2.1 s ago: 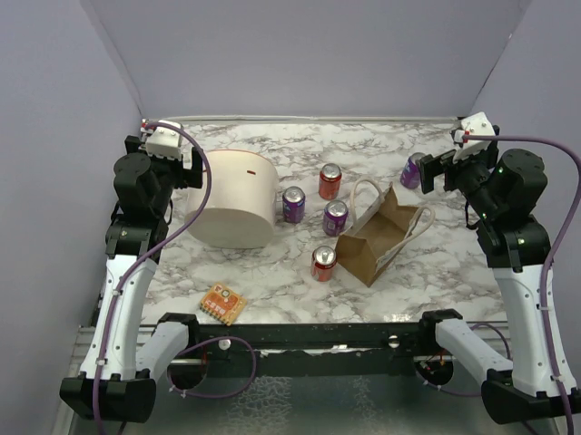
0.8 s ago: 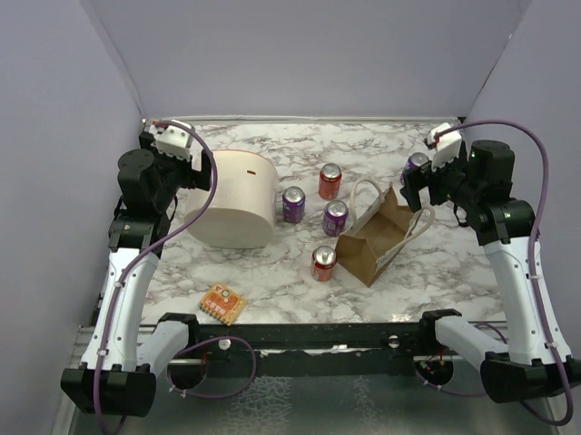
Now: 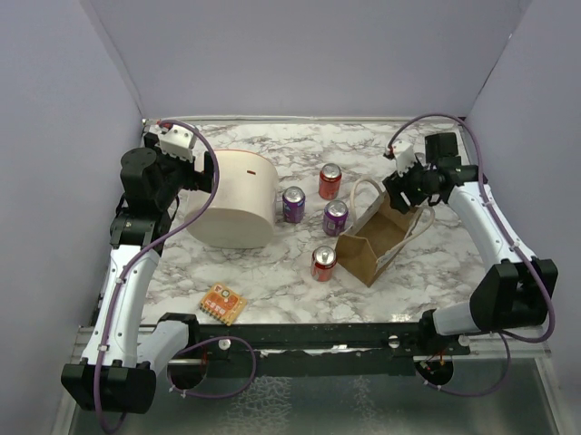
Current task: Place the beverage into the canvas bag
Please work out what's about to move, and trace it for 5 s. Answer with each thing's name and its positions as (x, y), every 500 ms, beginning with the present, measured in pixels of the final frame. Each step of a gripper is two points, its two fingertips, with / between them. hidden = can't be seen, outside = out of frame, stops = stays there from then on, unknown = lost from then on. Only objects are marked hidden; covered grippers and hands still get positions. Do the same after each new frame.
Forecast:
brown canvas bag: (382, 233) (382, 233) (396, 242) (402, 237) (391, 236) stops
robot's left gripper: (179, 149)/(215, 162) (179, 149)/(215, 162) (181, 150)/(217, 164) (188, 153)/(222, 169) (190, 154)/(224, 171) stops
robot's right gripper: (392, 205)/(407, 191) (396, 195)/(397, 194) (407, 200)/(407, 198) (399, 194)/(400, 191) (380, 200)/(380, 195) (383, 195)/(396, 172) (395, 155)/(426, 137) (405, 157)/(435, 148) (405, 160)/(434, 154) (404, 166)/(431, 160) (407, 166)/(427, 163)

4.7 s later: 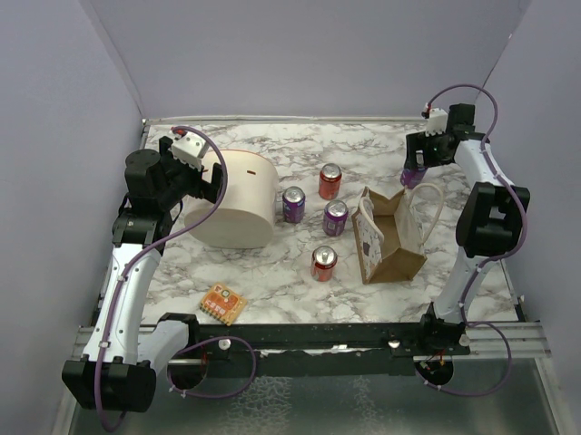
purple soda can: (414, 170) (414, 172) (416, 181) (418, 193) (420, 200) (420, 201) (420, 202) (427, 179) (426, 163) (410, 184) (397, 204)
robot's right gripper: (405, 167)/(430, 162) (409, 166)/(426, 163) (411, 166)/(429, 161) (410, 189)/(428, 184) (410, 198)/(428, 193) (408, 201)/(431, 194) (409, 200)/(429, 194) (415, 190)/(434, 184) (429, 144)/(452, 135) (412, 179)/(430, 165) (395, 203)/(410, 188)

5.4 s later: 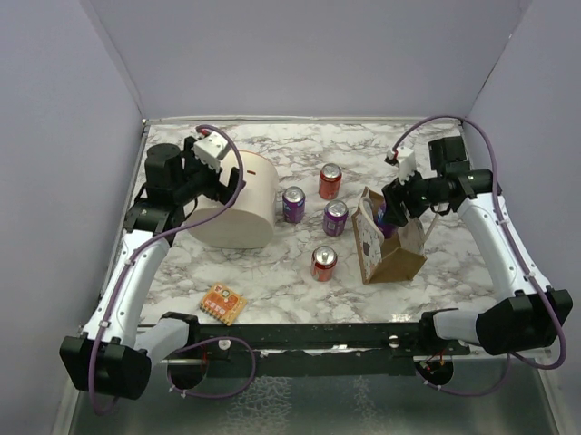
robot's left gripper: (215, 161)/(244, 181) (298, 174)/(317, 194) (347, 210)/(364, 214) (360, 217)/(373, 215) (366, 218)/(367, 218) (360, 225)/(361, 226) stops
robot's right gripper: (384, 218)/(399, 205) (378, 219)/(393, 208) (378, 217)/(394, 206) (378, 223)/(395, 212) (378, 216)/(395, 206) (375, 219)/(392, 211) (374, 219)/(391, 211) (371, 218)/(388, 210) (368, 218)/(387, 208) (368, 212)/(388, 202) (373, 202)/(394, 190)

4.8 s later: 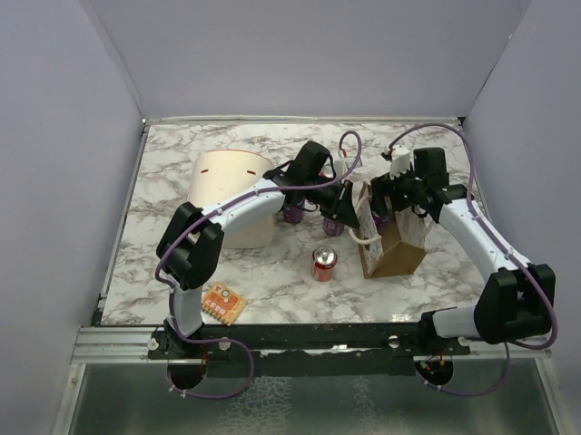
purple soda can: (335, 218) (335, 218) (335, 218) (335, 218) (335, 218) (335, 218) (335, 218) (335, 218) (335, 218) (331, 201) (347, 178)
robot's left gripper: (359, 226)/(359, 226) (357, 226)/(359, 227) (352, 217)/(362, 227) (318, 183)/(328, 211) (233, 143)/(257, 157) (232, 142)/(254, 155) (235, 144)/(255, 157) (236, 147)/(256, 160) (237, 147)/(256, 159) (237, 144)/(256, 155) (253, 140)/(272, 154)
robot's right gripper: (370, 206)/(391, 195) (376, 194)/(399, 181) (372, 189)/(393, 171) (355, 182)/(372, 157) (318, 207)/(330, 180) (323, 216)/(336, 191) (327, 224)/(340, 200) (331, 225)/(343, 204) (331, 221)/(340, 205) (325, 205)/(335, 189) (342, 172)/(358, 152)

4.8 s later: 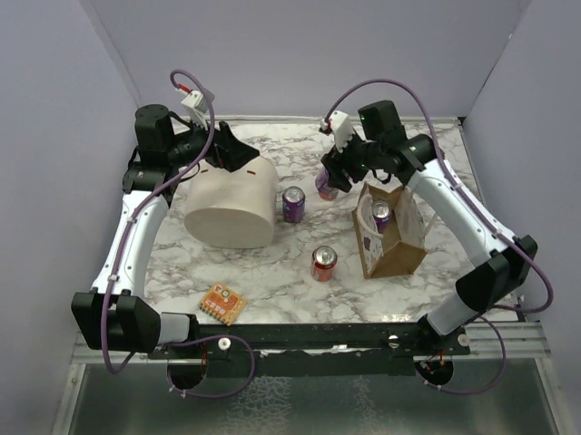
purple soda can: (329, 179) (375, 177) (403, 185) (402, 203) (402, 210) (403, 213) (404, 217) (401, 222) (394, 229) (388, 233) (385, 236)
robot's left gripper: (239, 140)/(259, 151) (286, 157)/(302, 176) (335, 200)/(346, 212) (360, 219)/(369, 223) (366, 221)/(366, 221) (360, 226)/(360, 226) stops
robot's right gripper: (329, 182)/(342, 164) (383, 164)/(404, 144) (400, 199)/(420, 182) (401, 203)/(421, 187) (398, 213)/(416, 198) (397, 209)/(415, 195) (392, 212)/(411, 200) (398, 220)/(416, 207) (386, 230)/(401, 217) (379, 240)/(394, 228) (376, 238)/(391, 226)

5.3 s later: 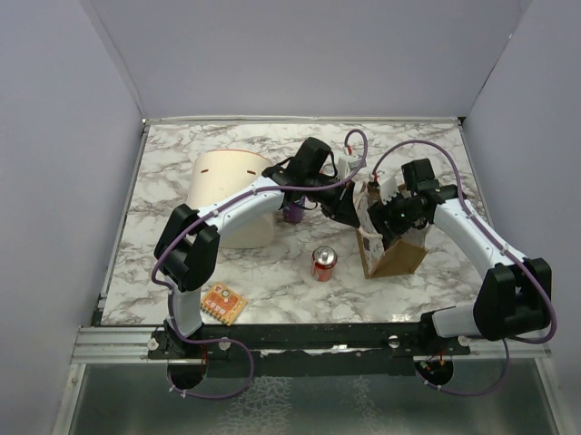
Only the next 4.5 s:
robot's left gripper: (359, 224)/(360, 225) (359, 224)/(360, 225) (359, 224)/(360, 225) (360, 223)/(360, 224) (359, 221)/(360, 222) (348, 211)/(352, 228) (279, 151)/(294, 167) (257, 137)/(274, 150) (258, 142)/(275, 156) (257, 142)/(274, 156)
robot's right gripper: (374, 238)/(388, 226) (373, 238)/(387, 226) (371, 238)/(387, 224) (373, 225)/(393, 209) (383, 201)/(407, 183) (373, 198)/(392, 172) (341, 228)/(346, 193) (324, 265)/(323, 231) (323, 272)/(322, 239) (321, 272)/(321, 250)

